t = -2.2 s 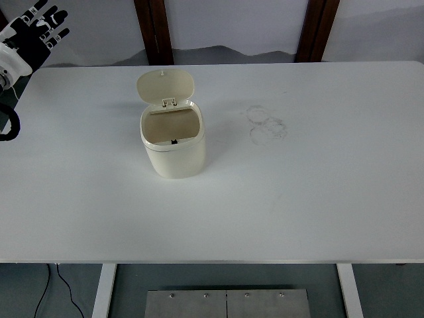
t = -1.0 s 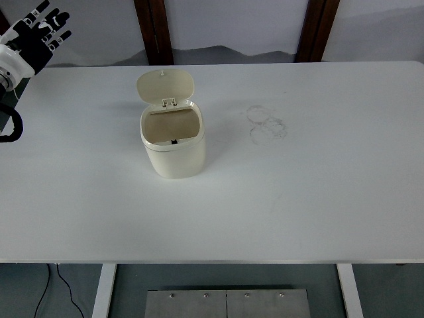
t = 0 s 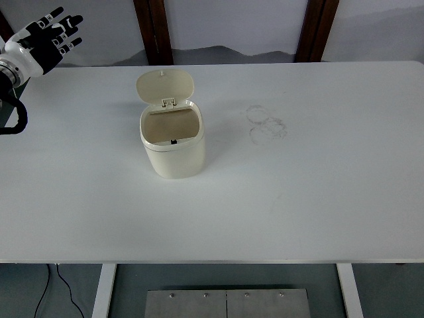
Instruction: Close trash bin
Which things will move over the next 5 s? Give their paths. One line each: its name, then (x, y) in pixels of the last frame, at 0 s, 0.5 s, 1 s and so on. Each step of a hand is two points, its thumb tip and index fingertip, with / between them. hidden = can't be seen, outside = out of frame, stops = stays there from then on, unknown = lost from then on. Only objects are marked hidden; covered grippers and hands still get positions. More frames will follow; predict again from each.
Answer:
cream trash bin lid: (166, 87) (166, 87) (166, 87) (166, 87) (166, 87) (166, 87) (166, 87) (166, 87) (166, 88) (166, 93) (167, 102)
black and white robot hand: (81, 18)/(62, 9) (117, 3)/(97, 0) (154, 23)/(139, 2) (190, 53)/(180, 12) (200, 68)/(193, 24) (202, 82)/(198, 35) (197, 84)/(193, 38) (192, 84)/(186, 39) (199, 91)/(193, 47) (209, 99)/(201, 57) (211, 114)/(203, 74)

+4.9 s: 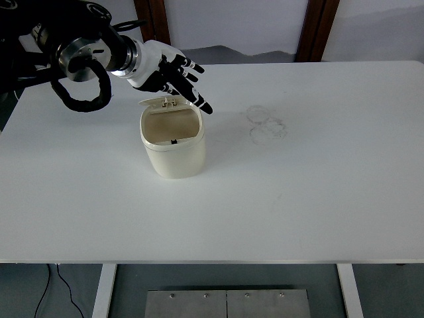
cream trash bin lid: (167, 101) (168, 109) (170, 117) (170, 121) (170, 122) (168, 123) stops
black and white robot hand: (211, 112)/(203, 72) (208, 121)/(199, 83) (205, 128)/(195, 91) (201, 132)/(191, 95) (198, 133)/(188, 97) (196, 134)/(186, 98) (195, 125)/(184, 88) (196, 81)/(182, 47) (191, 30)/(172, 5) outside outside

